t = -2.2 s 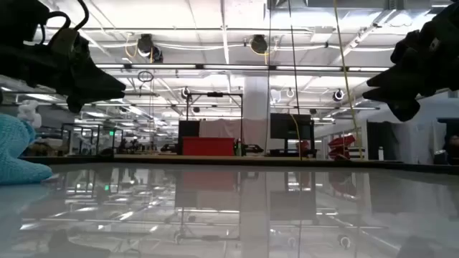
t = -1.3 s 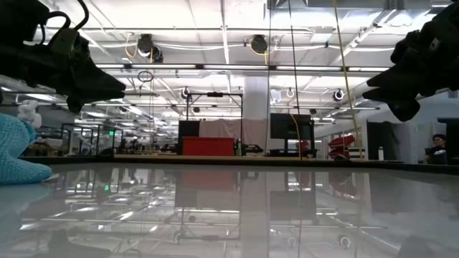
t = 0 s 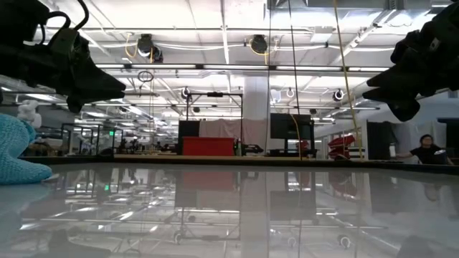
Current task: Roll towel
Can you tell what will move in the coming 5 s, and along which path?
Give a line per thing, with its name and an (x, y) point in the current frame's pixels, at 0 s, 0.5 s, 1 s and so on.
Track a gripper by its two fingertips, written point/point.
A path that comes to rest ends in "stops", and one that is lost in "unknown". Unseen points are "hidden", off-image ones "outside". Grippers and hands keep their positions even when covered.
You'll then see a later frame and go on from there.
robot's right gripper: (368, 85)/(364, 96) (368, 85)/(364, 96) (368, 85)/(364, 96) (368, 85)/(364, 96) (368, 85)/(364, 96) (368, 85)/(364, 96) (362, 89)/(360, 98) (359, 92)/(359, 100) (358, 90)/(358, 98) (363, 90)/(360, 97) (367, 86)/(363, 95)

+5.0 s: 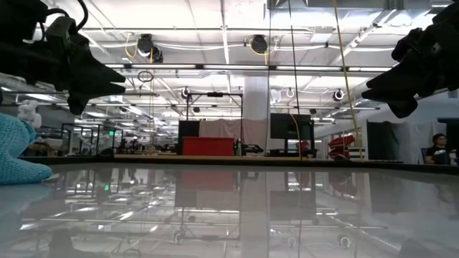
blue towel: (17, 152) (17, 152) (17, 152) (17, 152) (17, 152) (18, 152) (18, 152) (138, 120) (245, 118) (268, 138) (273, 155)
robot's left gripper: (125, 90)/(125, 80) (123, 93)/(123, 84) (123, 94)/(123, 84) (126, 73)/(125, 64) (91, 69)/(84, 58) (37, 123)/(25, 109) (43, 140)/(40, 138) (197, 25)/(197, 25) outside (234, 97)/(234, 97) (211, 113)/(211, 113)
robot's right gripper: (367, 86)/(363, 95) (367, 86)/(363, 96) (367, 86)/(363, 96) (367, 86)/(363, 96) (367, 86)/(363, 96) (367, 86)/(363, 96) (368, 86)/(364, 96) (368, 86)/(364, 96) (372, 84)/(366, 94) (379, 93)/(371, 104) (387, 133)/(379, 141)

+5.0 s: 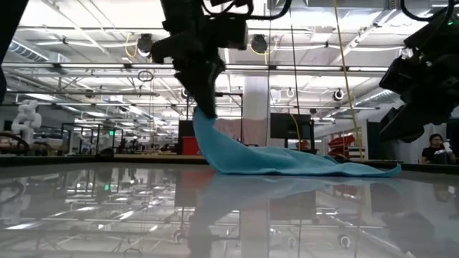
blue towel: (273, 155) (266, 159) (264, 163) (263, 164) (257, 148) (248, 106) (239, 64) (254, 107) (256, 143) (249, 136) (251, 118)
robot's left gripper: (211, 113)/(211, 113) (174, 142)/(174, 142) (166, 157)/(166, 157) (168, 157)/(168, 157) (169, 151)/(169, 151) (181, 64)/(181, 64) outside (171, 32)/(171, 32) (180, 109)/(180, 109) (171, 99)/(170, 99) (179, 40)/(179, 40)
robot's right gripper: (387, 133)/(379, 141) (385, 152)/(375, 156) (383, 162)/(369, 162) (384, 179)/(372, 176) (373, 178)/(373, 178) (353, 110)/(353, 110) outside (344, 32)/(344, 32) (344, 118)/(344, 118) (336, 111)/(336, 111) (332, 42)/(332, 42)

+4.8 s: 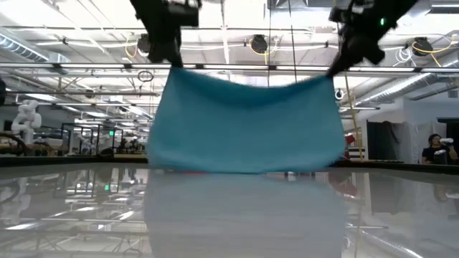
blue towel: (247, 125) (258, 108) (274, 148) (281, 149) (264, 176) (263, 176) (263, 176) (261, 176) (263, 174) (263, 174) (259, 174)
robot's left gripper: (181, 67)/(181, 67) (156, 51)/(155, 51) (104, 136)/(103, 136) (96, 141)/(95, 140) (88, 140)/(68, 136) (135, 131)/(114, 127) (172, 144)/(163, 145) (170, 176)/(163, 180) (167, 178)/(159, 182) (166, 178)/(159, 182) (168, 171)/(161, 175)
robot's right gripper: (327, 76)/(327, 76) (369, 45)/(369, 45) (456, 122)/(456, 122) outside outside (391, 142)/(374, 140) (363, 174)/(354, 165) (353, 172)/(350, 169) (352, 158)/(352, 158) (354, 152)/(354, 151) (350, 147)/(351, 143)

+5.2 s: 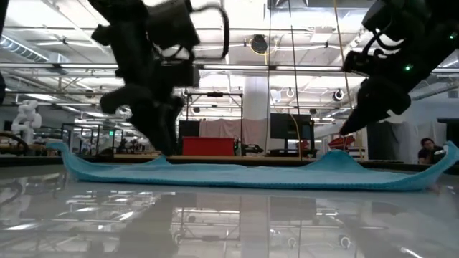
blue towel: (257, 173) (257, 173) (257, 174) (258, 174) (260, 174) (260, 174) (260, 174) (260, 174) (261, 174) (275, 168) (304, 154)
robot's left gripper: (175, 152)/(169, 155) (185, 150)/(182, 154) (181, 167)/(177, 172) (180, 168)/(176, 173) (185, 163)/(182, 167) (182, 141)/(178, 143) (123, 131)/(103, 130) (95, 141)/(57, 142) (90, 160)/(74, 164) (91, 161)/(90, 162) (155, 117)/(155, 117)
robot's right gripper: (341, 133)/(342, 130) (324, 142)/(321, 139) (336, 172)/(335, 168) (331, 149)/(330, 147) (344, 114)/(328, 118) (435, 80)/(389, 97) outside/(425, 123) outside/(421, 163) outside/(428, 172) outside (437, 97)/(436, 97)

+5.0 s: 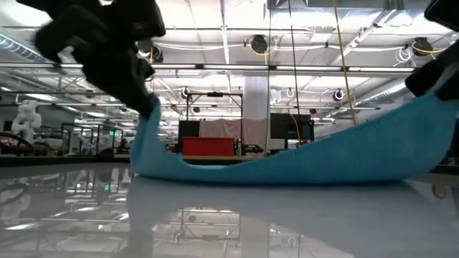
blue towel: (304, 154) (281, 150) (277, 157) (279, 160) (282, 163) (285, 166) (287, 166) (284, 166) (265, 166) (258, 166) (257, 168)
robot's left gripper: (155, 117)/(155, 117) (184, 116)/(184, 116) (183, 131)/(183, 132) (183, 135)/(183, 135) (182, 136)/(183, 138) (186, 134)/(189, 138) (204, 148)/(205, 150) (190, 166)/(189, 172) (185, 153)/(185, 162) (199, 146)/(202, 152) (200, 160)/(200, 167)
robot's right gripper: (437, 97)/(436, 97) (380, 118)/(380, 118) (366, 131)/(366, 131) (356, 137)/(356, 137) (353, 142)/(354, 141) (365, 145)/(369, 140) (366, 144)/(371, 138) (374, 148)/(378, 143) (327, 129)/(328, 131) (322, 171)/(324, 170) (315, 168)/(317, 173)

